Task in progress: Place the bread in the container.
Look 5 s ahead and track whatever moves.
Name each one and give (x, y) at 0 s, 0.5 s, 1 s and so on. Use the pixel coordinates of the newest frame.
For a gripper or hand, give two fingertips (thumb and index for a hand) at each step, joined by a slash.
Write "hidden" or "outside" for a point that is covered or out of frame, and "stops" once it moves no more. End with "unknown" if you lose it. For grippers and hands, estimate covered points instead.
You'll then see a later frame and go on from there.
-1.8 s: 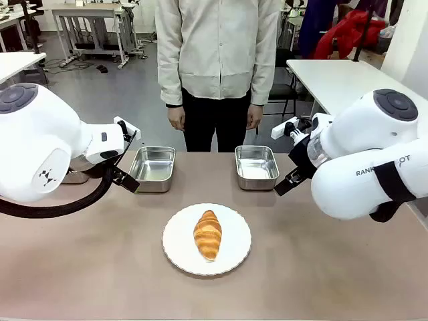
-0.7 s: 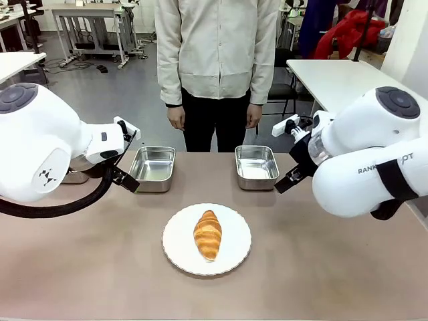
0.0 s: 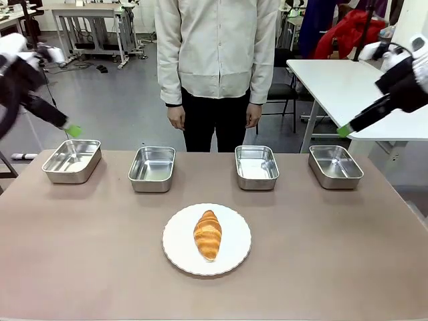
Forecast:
robot's left gripper: (76, 136)/(65, 128) (54, 136)/(51, 127) (48, 132)/(43, 124) (22, 105)/(22, 99) (3, 94)/(6, 88) (7, 93)/(7, 88) stops
robot's right gripper: (359, 120)/(343, 132) (368, 119)/(354, 131) (371, 116)/(358, 127) (395, 100)/(389, 109) (402, 98)/(398, 106) stops

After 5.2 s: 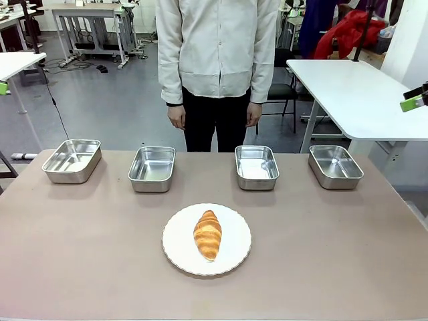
hand on the left: (184, 126)/(183, 130) (185, 124)/(185, 128) (190, 121)/(190, 126) (196, 124)/(196, 129) (195, 125)/(195, 129) (184, 125)/(184, 129) (180, 126)/(179, 130) stops
hand on the right: (248, 122)/(247, 126) (255, 132)/(259, 140) (251, 134)/(255, 146) (252, 133)/(255, 145) (252, 132)/(255, 145) (250, 133)/(255, 146) (249, 133)/(255, 146) outside outside outside outside
robot's right gripper: (405, 98)/(401, 105) (405, 98)/(401, 105) (405, 98)/(401, 105) (405, 98)/(401, 105) (405, 98)/(401, 105) (371, 89)/(365, 95) (290, 100)/(263, 101) (254, 160)/(218, 167) (253, 187)/(217, 190) (252, 188)/(215, 193) (230, 212)/(194, 214)

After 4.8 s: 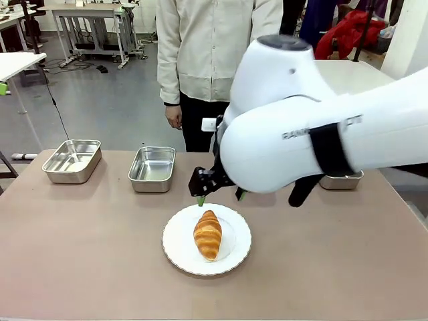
croissant bread: (208, 235) (208, 235) (208, 235) (208, 235) (207, 235) (207, 234) (207, 234) (207, 233) (206, 200) (233, 168) (256, 144)
robot's right gripper: (237, 200)/(201, 204) (230, 225)/(194, 227) (223, 233)/(188, 234) (223, 235)/(188, 236) (222, 239)/(193, 239) (220, 238)/(194, 238) (217, 238)/(197, 239) (217, 238)/(197, 238) (214, 209)/(194, 209) (241, 151)/(222, 151) (260, 148)/(244, 148)

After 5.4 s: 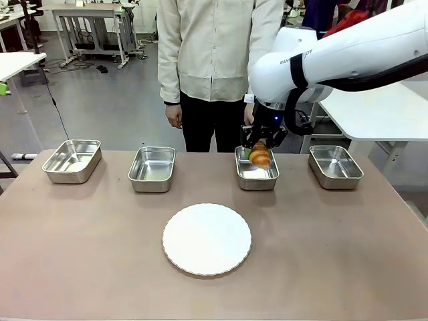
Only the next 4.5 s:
croissant bread: (259, 154) (258, 157) (257, 160) (254, 164) (252, 169) stops
hand on the right: (247, 126)/(254, 144) (247, 128)/(254, 144) (248, 130)/(254, 145) (248, 130)/(254, 145) (247, 129)/(254, 145) (247, 128)/(254, 143) (247, 125)/(252, 135) (246, 124)/(249, 131) (245, 122)/(246, 128) (245, 121)/(244, 126)
robot's right gripper: (262, 157)/(247, 157) (261, 160)/(245, 160) (261, 161)/(244, 162) (266, 156)/(241, 156) (265, 156)/(240, 157) (265, 156)/(240, 157) (269, 144)/(243, 148) (307, 147)/(276, 154) (322, 155)/(291, 162) (322, 156)/(291, 163)

